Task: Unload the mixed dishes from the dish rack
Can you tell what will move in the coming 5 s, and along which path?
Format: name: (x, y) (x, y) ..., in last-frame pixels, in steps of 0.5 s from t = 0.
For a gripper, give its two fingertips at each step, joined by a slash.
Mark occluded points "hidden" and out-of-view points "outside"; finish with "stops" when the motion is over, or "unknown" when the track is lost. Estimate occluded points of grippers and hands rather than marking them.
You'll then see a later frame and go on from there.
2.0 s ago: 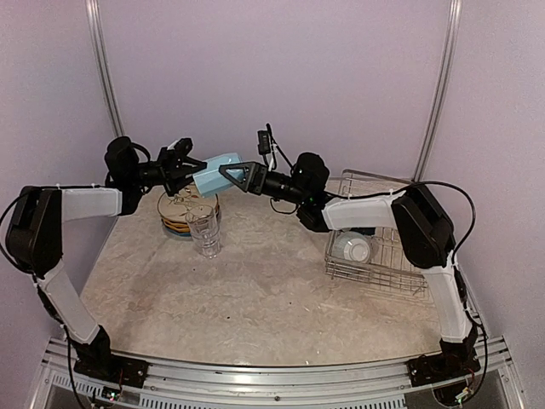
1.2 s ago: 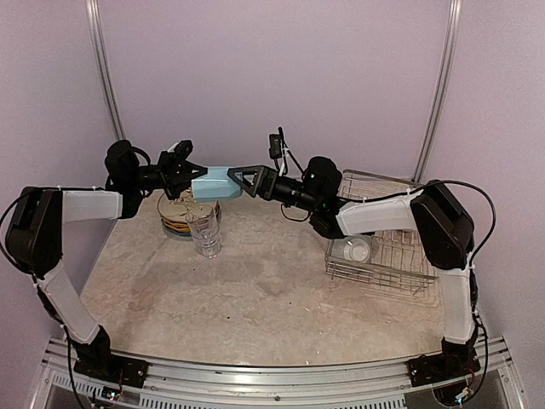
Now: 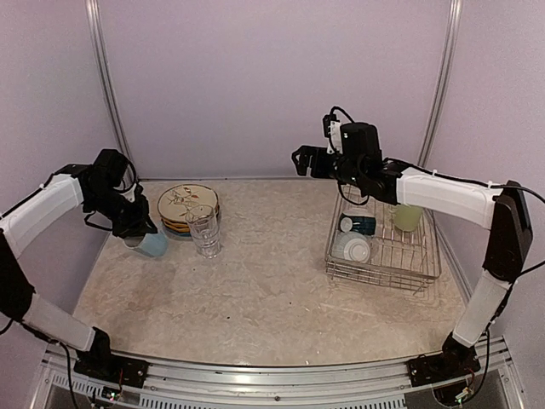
light green mug: (407, 212) (407, 212) (407, 212) (407, 212) (407, 212) (406, 212) (402, 208) (386, 186) (322, 161) (263, 170) (247, 169)
robot's left gripper: (154, 232)/(156, 231) (159, 240)/(161, 239) (157, 242)/(167, 238) (154, 234)/(173, 226) (147, 218)/(170, 207) (145, 212)/(167, 200) (143, 208)/(165, 195) (151, 200)/(169, 183) (179, 187)/(184, 166) (210, 174)/(216, 168) (224, 179)/(230, 177)
robot's right gripper: (294, 156)/(324, 158) (343, 162)/(376, 165) (389, 176)/(420, 178) (398, 190)/(428, 190) (397, 206)/(424, 204) (395, 213)/(418, 211) (393, 206)/(415, 207) (380, 178)/(398, 188) (313, 149)/(322, 163) (256, 157)/(256, 179) (242, 155)/(239, 178)

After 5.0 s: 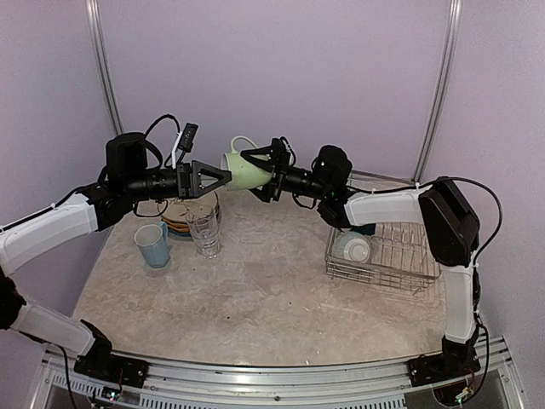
light green mug: (246, 169) (239, 173) (235, 172) (227, 178) (189, 187) (166, 241) (162, 271) (166, 276) stops
robot's left gripper: (224, 179)/(230, 177) (231, 182)/(236, 180) (235, 180)/(237, 180) (227, 184)/(228, 184) (189, 192)/(191, 192) (168, 241)/(170, 241) (174, 273)/(176, 273) (171, 276)/(179, 275) (166, 272)/(189, 271) (161, 255)/(188, 252) (162, 247)/(189, 244)
robot's right gripper: (242, 156)/(239, 179) (233, 159)/(230, 183) (230, 160)/(227, 185) (227, 161)/(223, 190) (241, 168)/(240, 193) (267, 155)/(276, 175) (287, 164)/(313, 174) (334, 199)/(367, 199) (349, 213)/(381, 216) (353, 207)/(381, 217) (341, 226)/(372, 232)

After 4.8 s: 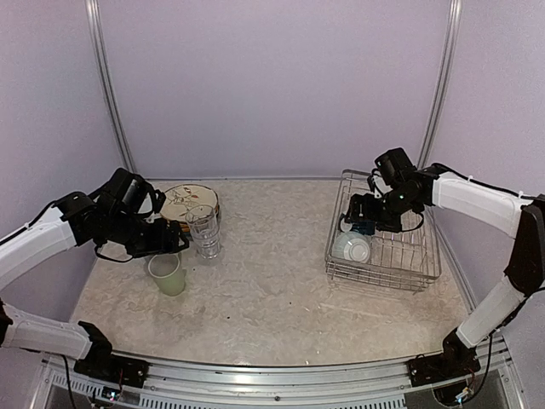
pale turquoise bowl: (352, 248) (352, 248) (352, 248) (352, 248) (351, 248) (351, 247) (350, 245) (356, 245) (359, 240) (360, 234) (358, 231)
robot's left gripper: (161, 248)/(188, 244) (163, 247)/(190, 243) (166, 248)/(193, 245) (167, 247)/(194, 243) (167, 247)/(194, 243) (168, 247)/(194, 243) (169, 247)/(195, 243) (173, 238)/(199, 232) (202, 215)/(223, 202) (258, 202)/(271, 181) (307, 211)/(316, 190)
robot's right gripper: (346, 219)/(376, 227) (339, 238)/(369, 243) (339, 250)/(370, 252) (345, 255)/(367, 254) (346, 250)/(366, 249) (348, 250)/(363, 249) (348, 244)/(364, 244) (354, 242)/(371, 242) (355, 236)/(371, 236) (358, 227)/(374, 228) (360, 223)/(376, 226)

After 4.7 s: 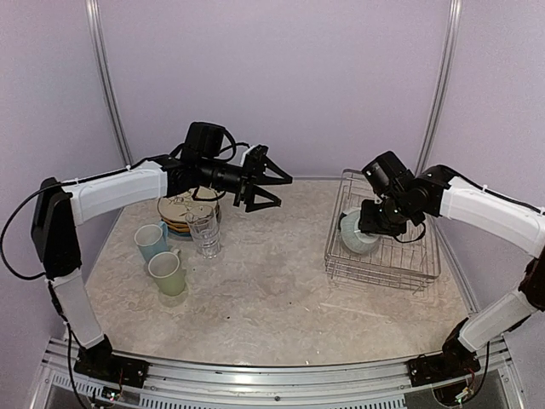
pale turquoise bowl: (360, 232) (357, 230) (354, 228) (353, 227) (351, 231) (349, 242) (354, 244) (355, 244) (356, 242) (345, 191) (246, 247)
robot's left gripper: (280, 202)/(291, 181) (315, 218)/(323, 197) (326, 220)/(334, 200) (339, 226)/(345, 206) (344, 223)/(346, 208) (347, 217)/(347, 213) (341, 234)/(344, 225) (325, 208)/(335, 197) (255, 183)/(273, 175) (163, 153)/(185, 147) (121, 153)/(150, 153)
robot's right gripper: (361, 225)/(377, 227) (359, 222)/(375, 224) (358, 219)/(373, 222) (355, 219)/(370, 222) (356, 216)/(370, 219) (358, 213)/(364, 214) (367, 220)/(385, 224) (366, 247)/(378, 248) (374, 242)/(376, 242) (359, 193)/(360, 193) (259, 244)/(260, 243)

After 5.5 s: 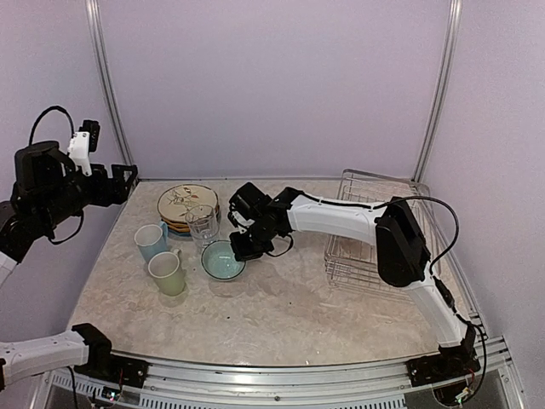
pale turquoise bowl: (223, 261) (218, 273) stops
dark teal bowl with white interior: hidden hidden hidden (358, 222) (358, 222) (358, 221) (357, 217) (358, 213) (364, 204) (371, 199) (379, 197)
robot's right gripper: (237, 259)/(238, 259) (230, 272)/(237, 270) (238, 243)/(263, 233) (325, 231)/(349, 206) (354, 236)/(370, 207) (359, 233)/(367, 199) (352, 234)/(356, 201) (350, 228)/(352, 204) (352, 210)/(356, 194) (360, 204)/(367, 191) (366, 179)/(389, 170)

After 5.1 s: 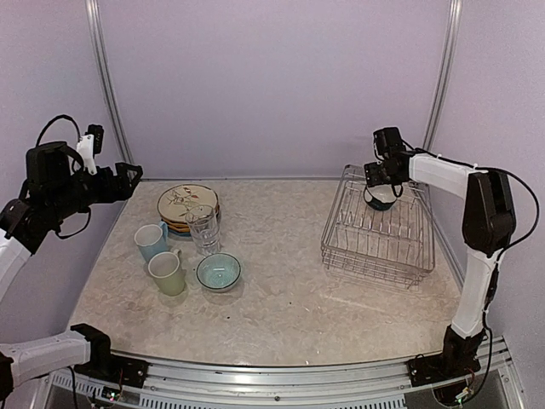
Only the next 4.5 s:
dark teal bowl with white interior: (381, 197) (376, 195) (377, 194) (358, 187) (288, 200) (230, 239) (223, 251) (219, 261) (218, 266) (218, 266)
robot's left gripper: (112, 173)/(141, 170) (113, 174)/(141, 171) (113, 174)/(141, 171) (114, 174)/(142, 171) (114, 174)/(142, 171) (114, 174)/(141, 170) (114, 175)/(142, 171) (115, 175)/(143, 171) (115, 175)/(143, 171) (99, 150)/(127, 142)
robot's right gripper: (372, 178)/(396, 174) (382, 198)/(399, 202) (392, 197)/(394, 197) (387, 178)/(388, 179) (295, 196)/(297, 195) (238, 230)/(239, 229) (235, 242)/(237, 241) (230, 251)/(231, 250) (223, 252)/(240, 240) (279, 165)/(318, 148)

